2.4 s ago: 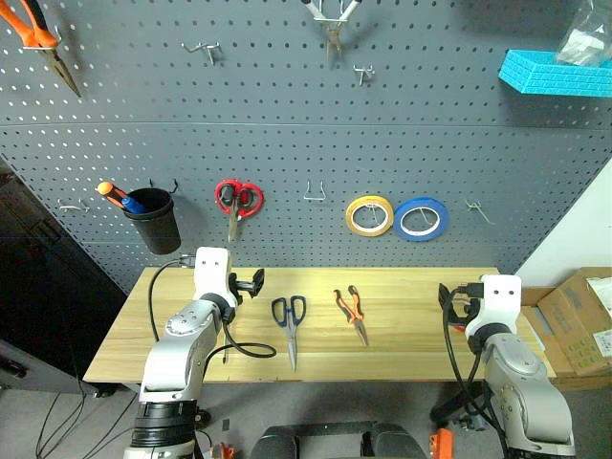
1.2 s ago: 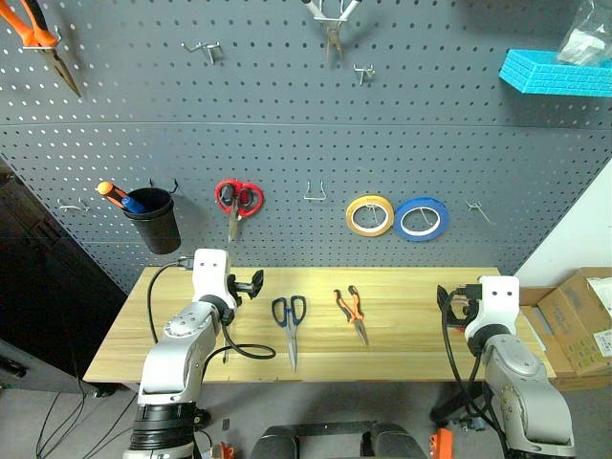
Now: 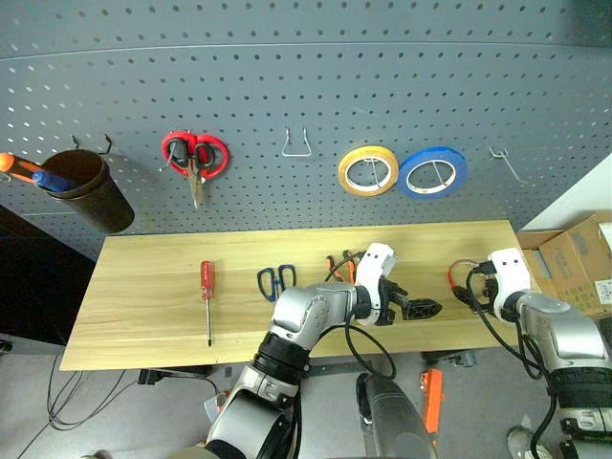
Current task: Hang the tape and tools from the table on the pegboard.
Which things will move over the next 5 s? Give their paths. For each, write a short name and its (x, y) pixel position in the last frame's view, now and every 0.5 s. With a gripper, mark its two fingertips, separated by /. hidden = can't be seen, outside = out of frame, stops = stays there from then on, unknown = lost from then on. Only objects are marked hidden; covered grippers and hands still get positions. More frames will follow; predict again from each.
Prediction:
red tape roll: (468, 279) (469, 276) (469, 277) (467, 282) (498, 282) (532, 219) (491, 200) (460, 195) (445, 203) (437, 203) (445, 202)
small orange-handled pliers: (347, 281) (348, 279) (348, 279) (349, 279) (352, 281) (337, 296) (335, 302) stops
blue-handled scissors: (280, 298) (280, 296) (280, 295) (281, 295) (284, 296) (273, 313) (269, 325) (268, 331) stops
red-handled screwdriver: (208, 299) (207, 297) (207, 296) (208, 295) (211, 296) (206, 315) (203, 328) (202, 335) stops
left gripper: (411, 295)/(442, 307) (410, 294)/(440, 306) (408, 293)/(439, 305) (407, 291)/(439, 303) (427, 273)/(463, 293) (447, 215)/(488, 241) (435, 193)/(476, 214) (423, 186)/(463, 208) (413, 192)/(450, 214) (406, 193)/(442, 212) (398, 198)/(432, 215)
right gripper: (452, 288)/(491, 271) (439, 286)/(475, 269) (442, 288)/(476, 273) (449, 288)/(460, 284) (480, 288)/(489, 284) (494, 229)/(504, 228) (464, 211)/(473, 208) (437, 206)/(446, 203) (424, 213)/(433, 210) (424, 216)/(450, 210) (418, 234)/(462, 221)

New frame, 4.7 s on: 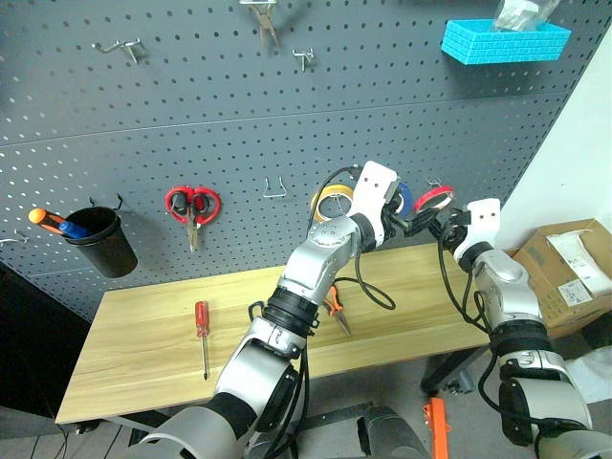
red tape roll: (434, 202) (443, 201) (457, 196) (484, 188) (508, 181) (513, 180) (507, 179) (514, 180) (518, 182) (507, 186) (509, 199)
small orange-handled pliers: (334, 306) (334, 305) (338, 299) (346, 290) (351, 282) (353, 279) (354, 280) (361, 280) (370, 258) (368, 211) (344, 155)
blue-handled scissors: (269, 332) hidden hidden hidden (283, 297) (285, 294) (285, 294) (286, 293) (289, 293) (288, 297) (293, 303)
red-handled screwdriver: (203, 336) (203, 335) (205, 325) (210, 308) (212, 295) (213, 292) (213, 292) (215, 291) (217, 290) (217, 294) (225, 298)
left gripper: (404, 192)/(439, 210) (387, 209)/(421, 227) (348, 245)/(385, 260) (303, 286)/(343, 295) (275, 312)/(318, 317) (274, 313)/(316, 317) (273, 312)/(315, 315) (278, 302)/(322, 307) (292, 271)/(335, 279) (303, 221)/(344, 230) (281, 208)/(325, 214)
right gripper: (425, 217)/(459, 208) (418, 259)/(460, 247) (398, 291)/(436, 277) (365, 300)/(400, 284) (344, 301)/(375, 283) (343, 286)/(368, 273) (351, 286)/(363, 279) (360, 289)/(370, 283) (368, 272)/(379, 267) (362, 228)/(376, 223) (337, 173)/(352, 168)

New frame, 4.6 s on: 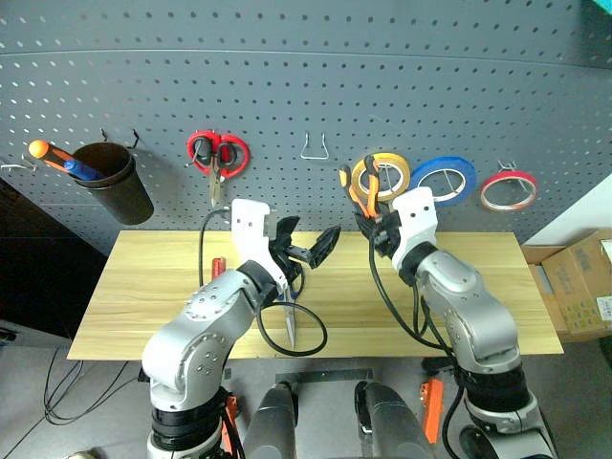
red tape roll: (508, 190) (509, 201) (510, 212) (516, 212) (516, 212) (514, 212) (514, 213) (510, 210) (502, 201) (504, 188) (507, 186)
small orange-handled pliers: (365, 197) (339, 144) (313, 92) (333, 107) (331, 131) (337, 148) (344, 154) (343, 156) (331, 151) (325, 137) (327, 135)
red-handled screwdriver: (218, 296) (227, 298) (236, 299) (236, 299) (236, 299) (236, 299) (236, 299) (233, 299) (224, 298) (217, 294) (217, 292)
left gripper: (298, 216)/(340, 227) (277, 206)/(321, 211) (255, 195)/(301, 196) (255, 196)/(301, 197) (254, 195)/(300, 196) (256, 196)/(301, 197) (262, 197)/(306, 198) (266, 215)/(311, 216) (267, 259)/(314, 259) (262, 294)/(308, 294) (248, 298)/(293, 299)
right gripper: (359, 214)/(373, 209) (332, 162)/(347, 158) (305, 110)/(320, 106) (324, 125)/(338, 123) (323, 147)/(336, 145) (324, 166)/(344, 162) (319, 181)/(355, 173) (322, 215)/(360, 195) (333, 269)/(353, 228) (326, 280)/(340, 231) (330, 288)/(338, 236)

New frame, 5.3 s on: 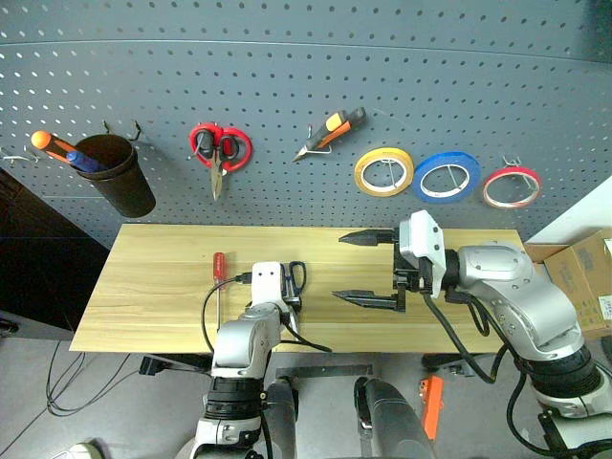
red tape roll: (511, 187) (511, 186) (514, 186) (513, 186) (514, 186) (516, 187) (513, 197) (502, 208) (513, 215) stops
small orange-handled pliers: (330, 134) (329, 133) (330, 133) (330, 133) (330, 133) (333, 132) (338, 142) (337, 156) (348, 162) stops
blue-handled scissors: (290, 295) (289, 295) (289, 295) (290, 290) (291, 287) (292, 273) (284, 252) (271, 225) (259, 213) (251, 207) (245, 200)
red-handled screwdriver: (219, 291) (219, 291) (219, 291) (219, 291) (219, 290) (220, 289) (226, 292) hidden hidden (238, 302) (238, 302)
left gripper: (254, 300)/(299, 301) (259, 299)/(302, 300) (262, 298)/(304, 299) (283, 297)/(293, 298) (284, 296)/(294, 296) (285, 284)/(294, 285) (277, 266)/(286, 267) (264, 241)/(272, 242) (254, 231)/(262, 232) (248, 225)/(256, 226) (244, 217)/(253, 218)
right gripper: (332, 293)/(338, 240) (350, 317)/(351, 265) (356, 317)/(358, 266) (357, 317)/(358, 265) (352, 310)/(354, 258) (342, 288)/(352, 241) (338, 254)/(359, 209) (336, 217)/(362, 180) (325, 190)/(356, 154) stops

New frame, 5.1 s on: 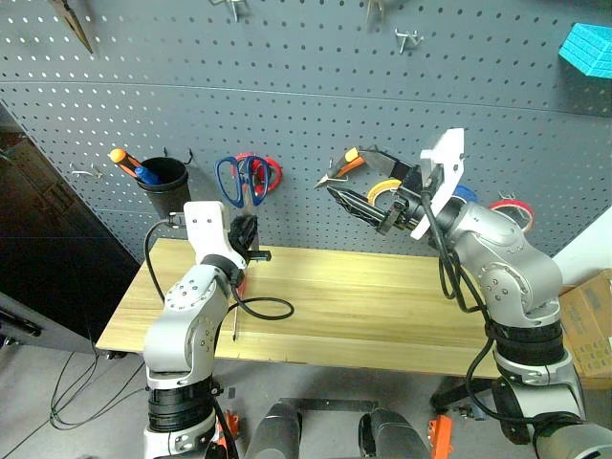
red tape roll: (509, 218) (509, 219) (509, 219) (508, 218) (504, 216) (505, 207) (517, 192) (528, 184) (533, 180) stops
small orange-handled pliers: (347, 165) (347, 165) (347, 165) (346, 165) (343, 165) (339, 156) (338, 136) (338, 122) (338, 116) stops
blue-handled scissors: (244, 198) (248, 196) (252, 194) (251, 193) (247, 191) (238, 183) (228, 167) (222, 156) (217, 150) stops
red-handled screwdriver: (238, 302) (238, 302) (238, 302) (238, 302) (236, 303) (230, 299) (224, 289) (221, 283) (219, 280) stops
left gripper: (244, 215)/(253, 216) (247, 213)/(256, 214) (242, 210)/(266, 211) (235, 208)/(281, 209) (231, 225)/(276, 226) (208, 271)/(255, 272) (193, 306)/(240, 307) (191, 300)/(238, 301) (192, 277)/(237, 278) (199, 268)/(229, 269) (213, 265)/(226, 266)
right gripper: (326, 186)/(357, 150) (329, 188)/(359, 152) (330, 190)/(361, 155) (332, 194)/(364, 159) (335, 225)/(361, 188) (327, 275)/(345, 235) (317, 292)/(331, 248) (320, 302)/(331, 256) (325, 306)/(330, 258) (329, 305)/(333, 256) (335, 293)/(341, 247)

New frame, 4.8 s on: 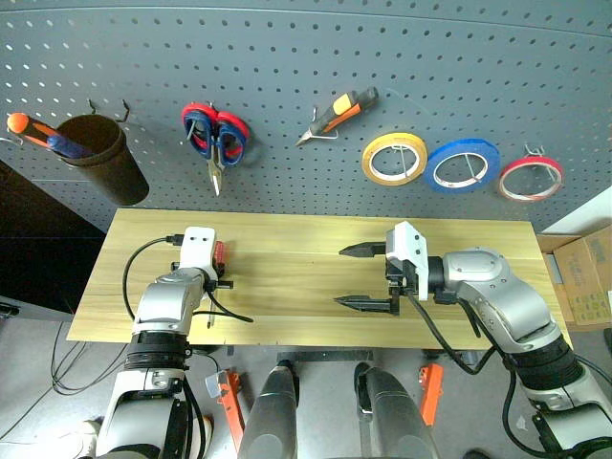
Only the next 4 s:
red tape roll: (531, 179) (533, 179) (522, 188) (515, 199) (517, 214) (520, 220) (519, 220) stops
small orange-handled pliers: (338, 116) (338, 116) (337, 129) (340, 143) (350, 158) stops
blue-handled scissors: (216, 149) (218, 150) (222, 161) (234, 172) (256, 178) stops
red-handled screwdriver: (214, 280) (224, 273) (228, 230) (206, 204) (170, 186) (125, 91) (129, 59) (161, 127) (159, 153)
left gripper: (209, 268)/(222, 269) (219, 260)/(232, 262) (225, 219)/(238, 223) (201, 192)/(216, 194) (164, 172)/(180, 171) (120, 84)/(137, 82) (124, 56)/(142, 53) (156, 124)/(170, 120) (132, 143)/(171, 136)
right gripper: (334, 299)/(338, 252) (337, 283)/(345, 238) (329, 220)/(352, 181) (319, 178)/(348, 143) (306, 171)/(336, 136) (289, 169)/(319, 135) (281, 154)/(315, 122) (284, 154)/(318, 123) (286, 155)/(320, 124)

